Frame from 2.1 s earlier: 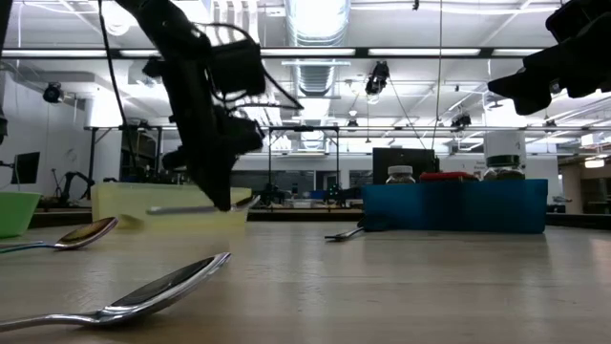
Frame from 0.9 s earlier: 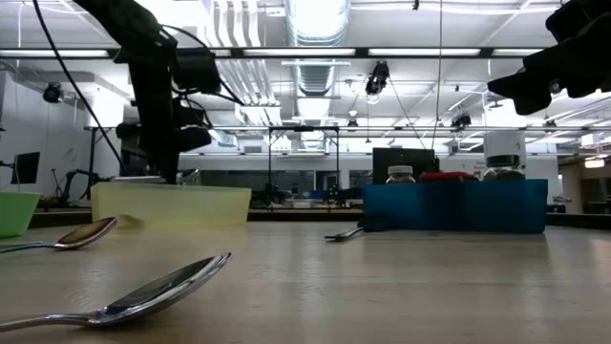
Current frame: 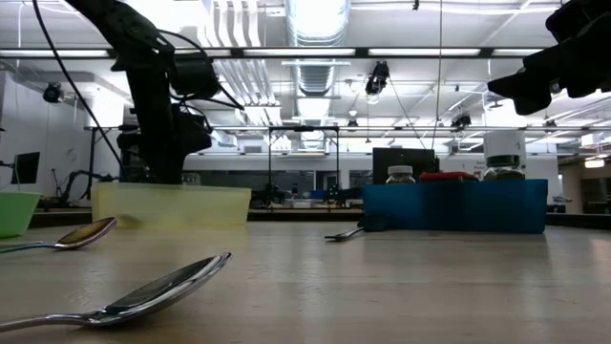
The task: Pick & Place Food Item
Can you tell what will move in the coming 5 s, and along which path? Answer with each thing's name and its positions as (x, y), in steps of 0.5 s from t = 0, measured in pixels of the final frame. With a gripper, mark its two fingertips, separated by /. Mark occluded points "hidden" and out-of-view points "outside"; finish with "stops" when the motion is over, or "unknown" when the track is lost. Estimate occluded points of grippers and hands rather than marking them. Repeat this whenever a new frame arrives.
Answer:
robot's left gripper: (169, 186)/(176, 188) (179, 177)/(190, 178) (182, 153)/(194, 150) (153, 139)/(169, 132) (107, 150)/(123, 136) (93, 216)/(102, 208) (108, 204)/(112, 193) (105, 211)/(105, 192) (117, 199)/(116, 180) (111, 225)/(111, 210) (112, 239)/(112, 224)

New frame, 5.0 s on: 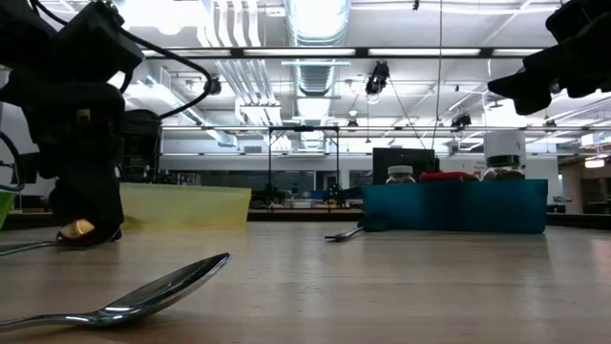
iridescent spoon: (58, 240) (56, 242) (57, 243) (58, 243) (66, 242) (94, 230) (146, 195) (181, 157) (199, 119) (180, 153) (179, 179)
robot's left gripper: (112, 239)/(112, 224) (100, 239)/(98, 222) (102, 240)/(102, 231) (107, 237)/(107, 237) (119, 233)/(119, 233) (150, 196)/(150, 196) (177, 148)/(177, 148) (178, 114)/(178, 114) (182, 77)/(182, 77) (163, 108)/(163, 108) (151, 135)/(151, 135)

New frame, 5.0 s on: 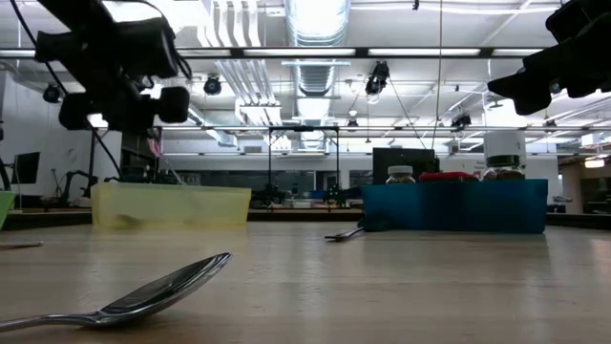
iridescent spoon: (179, 179) (174, 190) (172, 218) stops
robot's left gripper: (151, 135)/(151, 135) (141, 156)/(151, 155) (136, 158)/(160, 157) (148, 154)/(176, 153) (185, 150)/(207, 142) (126, 159)/(149, 136) outside/(2, 114) outside outside outside outside

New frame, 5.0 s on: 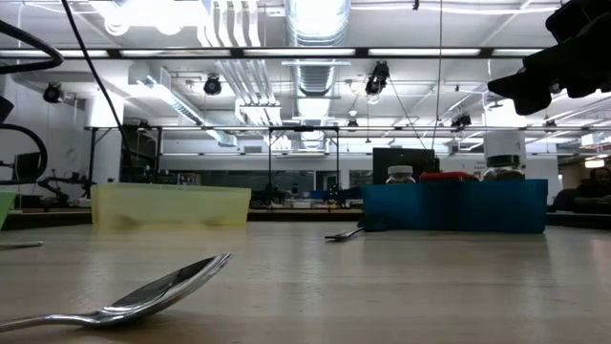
white plastic spoon: (11, 245) (15, 245) (21, 238) (36, 207) (78, 158) (132, 139) (149, 130) (155, 156) (161, 181) (166, 203) (168, 215)
robot's left gripper: outside outside outside outside (73, 162)/(74, 161) (144, 142)/(144, 142) (157, 133)/(157, 133) (154, 167)/(155, 167) (158, 190)/(159, 190) (158, 195)/(163, 196) (155, 193)/(170, 197)

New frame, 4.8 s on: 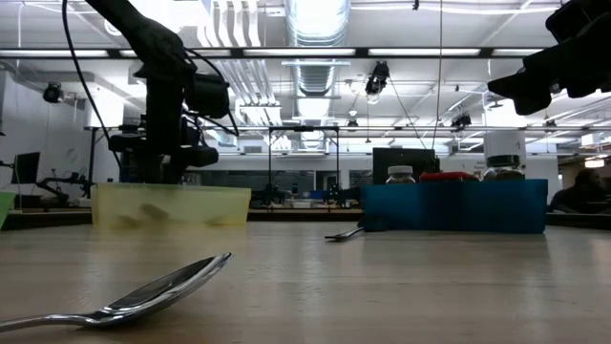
silver metal spoon: (358, 229) (358, 229) (358, 229) (358, 229) (358, 229) (358, 229) (358, 229) (358, 229) (355, 229) (350, 225) (346, 206)
robot's left gripper: (156, 193)/(168, 197) (161, 184)/(176, 186) (194, 134)/(211, 130) (243, 144)/(260, 137) (301, 161)/(321, 158) (336, 195)/(357, 195) (346, 208)/(367, 209) (348, 228)/(367, 232) (356, 230)/(358, 231) (357, 229)/(358, 229) (349, 209)/(350, 209)

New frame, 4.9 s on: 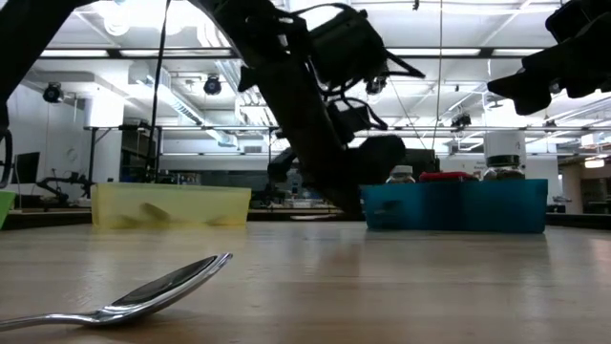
silver metal spoon: (347, 212) (340, 181) (306, 148) (265, 133) (223, 118) (172, 127) (157, 158) (153, 190) (153, 207) (153, 211) (154, 217)
robot's left gripper: (353, 212)/(354, 213) (346, 179)/(346, 179) (314, 147)/(315, 147) (267, 133)/(267, 133) (229, 120)/(230, 120) (172, 124)/(173, 124) (163, 159)/(163, 159) (158, 192)/(158, 192) (155, 202)/(156, 202) (152, 201)/(160, 203) (158, 191)/(168, 193)

